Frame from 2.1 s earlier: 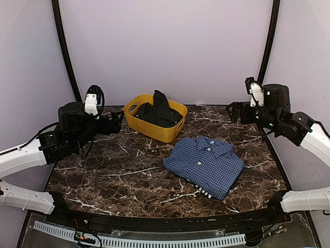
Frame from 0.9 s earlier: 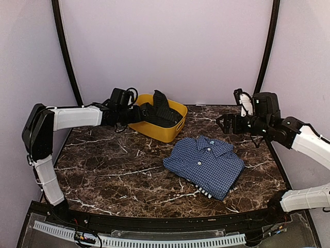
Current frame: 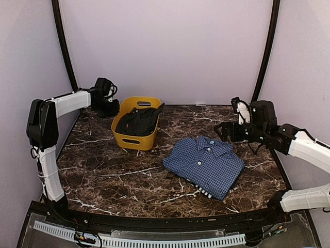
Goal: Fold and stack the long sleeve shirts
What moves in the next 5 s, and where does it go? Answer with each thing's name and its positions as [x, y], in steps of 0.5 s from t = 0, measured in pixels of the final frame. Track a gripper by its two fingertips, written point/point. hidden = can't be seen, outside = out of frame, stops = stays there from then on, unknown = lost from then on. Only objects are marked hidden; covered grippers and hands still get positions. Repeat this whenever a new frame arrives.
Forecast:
yellow plastic basket: [137, 123] [110, 119] [94, 119] stops
dark pinstriped shirt: [138, 122] [111, 118] [95, 117] [95, 117] [95, 117] [95, 117] [95, 117] [95, 117] [95, 117] [95, 104] [113, 93]
folded blue checked shirt: [205, 165] [205, 165] [205, 165] [208, 160] [223, 140] [232, 131] [235, 130] stops
folded black and white garment: [206, 172] [206, 172] [206, 172] [207, 168] [221, 148] [230, 142] [235, 141] stops
left gripper: [119, 111]/[115, 115] [94, 111]/[90, 114] [79, 111]/[76, 114] [87, 80]/[87, 90] [100, 82]/[103, 94] [106, 86]/[110, 97] [106, 93]/[109, 105] [105, 102]/[106, 112] [92, 118]/[86, 120] [96, 94]/[94, 96] [117, 51]/[116, 54]
right gripper: [214, 128]/[224, 141] [208, 134]/[218, 146] [193, 164]/[204, 174] [198, 174]/[209, 184] [220, 154]/[231, 160] [237, 147]/[247, 151] [231, 142]/[239, 148] [219, 130]/[223, 141] [217, 128]/[219, 140] [219, 122]/[222, 134] [223, 118]/[227, 131]

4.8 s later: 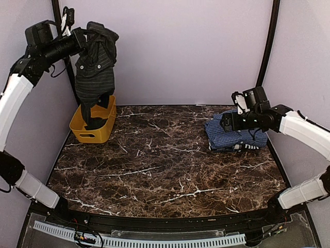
dark pinstriped shirt: [96, 72] [150, 137] [153, 151] [154, 154] [154, 154] [154, 154] [155, 154] [156, 152] [158, 149] [163, 146] [167, 142]
left gripper: [96, 33]/[96, 35] [161, 91]/[160, 95] [149, 122]/[147, 132] [136, 148]/[133, 157] [130, 153]/[127, 161] [130, 150]/[127, 157] [135, 149]/[133, 155] [141, 140]/[139, 144] [146, 133]/[144, 137] [151, 132]/[149, 136] [156, 131]/[154, 135]
right gripper: [221, 119]/[225, 132] [226, 116]/[230, 128] [199, 153]/[206, 164] [173, 166]/[181, 176] [172, 150]/[177, 156] [187, 123]/[191, 129] [186, 161]/[194, 168] [188, 185]/[198, 192] [197, 177]/[206, 183] [210, 156]/[217, 160] [224, 136]/[227, 138]

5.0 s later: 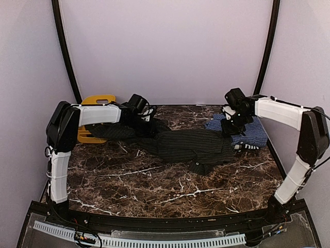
dark pinstriped shirt: [168, 142] [168, 142] [168, 142] [169, 142] [173, 143] [177, 143] [176, 143] [174, 142] stops
left gripper: [156, 131]/[154, 135] [157, 118]/[155, 125] [151, 112]/[151, 120] [148, 118]/[146, 126] [140, 123]/[138, 129] [132, 127]/[131, 133] [135, 124]/[134, 130] [138, 119]/[137, 126] [136, 113]/[136, 120] [135, 113]/[136, 120] [136, 122]/[134, 125]
right gripper: [225, 134]/[228, 136] [209, 137]/[215, 145] [204, 150]/[212, 158] [208, 151]/[215, 157] [219, 143]/[223, 147] [229, 135]/[232, 138] [232, 137]/[235, 140] [233, 139]/[236, 142] [235, 139]/[238, 143] stops

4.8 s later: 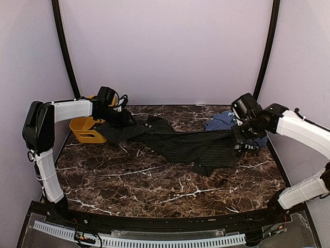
dark pinstriped shirt: [173, 143] [171, 137] [163, 120] [155, 103] [150, 108] [151, 119] [162, 142] [169, 160] stops
left gripper: [136, 121]/[133, 125] [128, 111]/[127, 112] [104, 73]/[103, 75] [79, 35]/[78, 37] [39, 29]/[39, 31] [46, 33]/[46, 36] [97, 69]/[96, 72] [123, 107]/[121, 111] [127, 104]/[125, 111] [124, 102]/[126, 109] [101, 135]/[103, 143]
right gripper: [236, 139]/[239, 142] [240, 127]/[242, 130] [247, 94]/[248, 97] [255, 61]/[255, 63] [278, 59]/[278, 61] [278, 64]/[277, 67] [246, 87]/[248, 89] [220, 109]/[225, 111] [216, 107]/[224, 111] [222, 108]/[228, 115] [209, 124]/[215, 131]

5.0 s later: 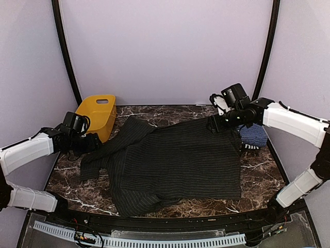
left gripper: [99, 138]/[101, 146] [97, 153]/[95, 159] [96, 158]/[93, 162] [95, 155]/[92, 158] [104, 116]/[103, 119] [125, 105]/[124, 107] [133, 106]/[133, 110] [137, 129]/[136, 135] [138, 155]/[137, 161] [136, 164]/[134, 171] [135, 161]/[133, 168]
right gripper: [208, 125]/[213, 133] [202, 129]/[209, 137] [199, 131]/[206, 139] [198, 132]/[206, 140] [200, 133]/[208, 140] [204, 131]/[212, 139] [208, 135]/[215, 143] [206, 161]/[214, 167] [206, 174]/[214, 179] [209, 171]/[216, 175] [212, 173]/[219, 178]

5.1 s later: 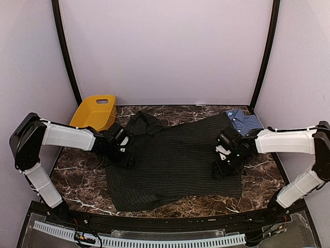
left gripper: [135, 161]/[132, 167] [136, 160]/[133, 166] [137, 159]/[134, 165] [140, 156]/[137, 161] [142, 160]/[138, 165] [144, 154]/[140, 159] [141, 148]/[137, 154] [137, 146]/[133, 151] [136, 144]/[132, 150] [136, 144]/[131, 150] [130, 135]/[128, 143]
right gripper: [212, 174]/[219, 179] [189, 189]/[199, 194] [166, 204]/[178, 209] [159, 209]/[173, 215] [169, 208]/[180, 213] [166, 208]/[178, 213] [157, 197]/[164, 201] [157, 181]/[158, 183] [158, 165]/[160, 167] [155, 169]/[161, 175] [154, 206]/[166, 213]

